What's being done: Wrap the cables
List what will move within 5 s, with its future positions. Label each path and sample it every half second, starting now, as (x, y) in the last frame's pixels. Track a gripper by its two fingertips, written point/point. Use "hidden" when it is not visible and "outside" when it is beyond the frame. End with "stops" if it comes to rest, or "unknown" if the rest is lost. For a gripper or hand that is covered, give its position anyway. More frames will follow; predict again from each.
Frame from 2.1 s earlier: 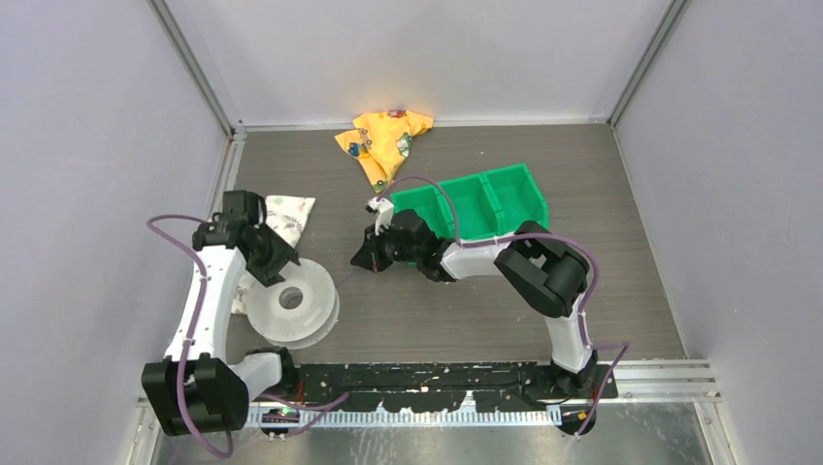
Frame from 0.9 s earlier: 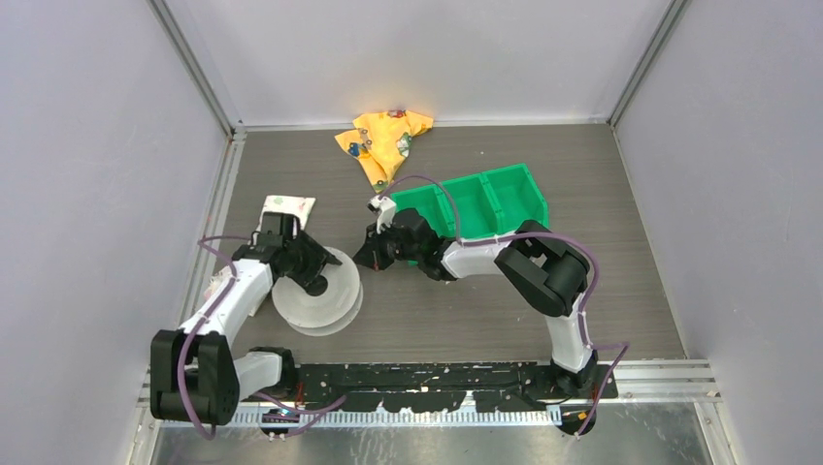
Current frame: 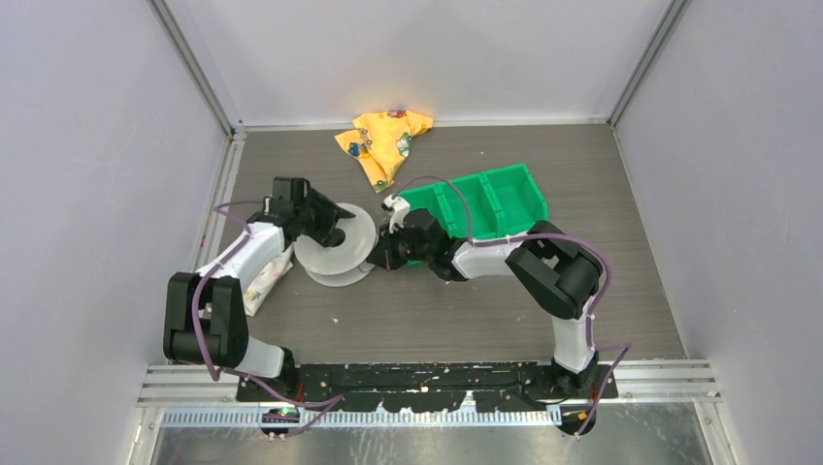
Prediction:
translucent white spool: (336, 244) (334, 239) (334, 239) (336, 238) (339, 235) (341, 234) (343, 233) stops
robot's left gripper: (344, 233)/(353, 216) (330, 198)/(347, 184) (297, 226)/(317, 216) (295, 227)/(304, 221) (299, 228)/(300, 227) (305, 246)/(305, 245) (296, 232)/(310, 220) (308, 231)/(308, 230) (308, 248)/(308, 248) (300, 242)/(306, 236) (320, 211)/(342, 213)

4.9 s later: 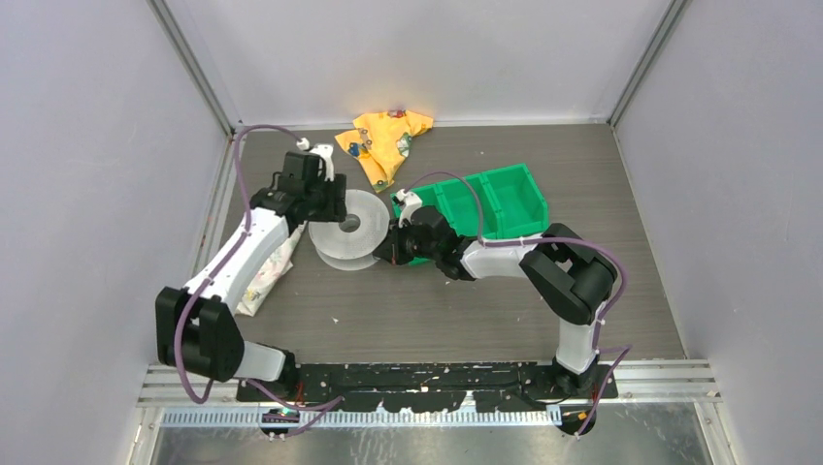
robot's left gripper: (322, 211)/(344, 212) (321, 215)/(342, 219) (310, 218)/(332, 219) (318, 243)/(338, 240) (309, 240)/(327, 231) (309, 228)/(315, 222) (314, 234)/(315, 233) (316, 256)/(317, 256) (318, 260)/(318, 260) (308, 233)/(308, 232) (308, 216)/(319, 211)
robot's right gripper: (375, 253)/(375, 253) (376, 253)/(376, 253) (376, 253)/(376, 253) (376, 253)/(376, 253) (376, 252)/(376, 252) (376, 249)/(376, 249) (376, 249)/(376, 249) (377, 253)/(377, 253) (371, 253)/(381, 249) (377, 243)/(390, 239) (384, 268)/(397, 258)

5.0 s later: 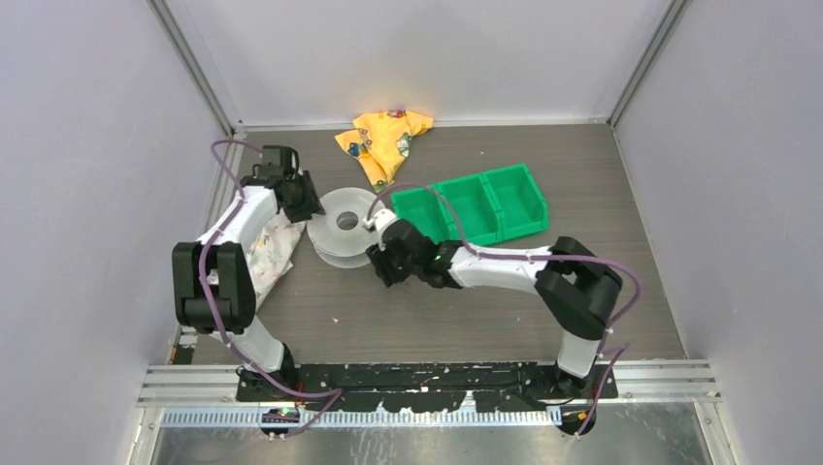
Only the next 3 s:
translucent white spool: (347, 227) (348, 228) (360, 230) (367, 231) (378, 222) (384, 216) (383, 217)
green three-compartment bin: (469, 212) (470, 212) (472, 211) (478, 209) (491, 205) (499, 203) (499, 203)
robot's left gripper: (311, 217)/(322, 212) (319, 208)/(324, 206) (330, 220)/(335, 217) (336, 221)/(341, 219) (366, 235)/(372, 232) (368, 238)/(373, 235) (345, 211)/(351, 209)
robot's right gripper: (379, 273)/(392, 261) (381, 280)/(394, 268) (385, 270)/(399, 259) (396, 267)/(411, 256) (414, 268)/(429, 259) (396, 270)/(412, 262) (433, 199)/(468, 189)

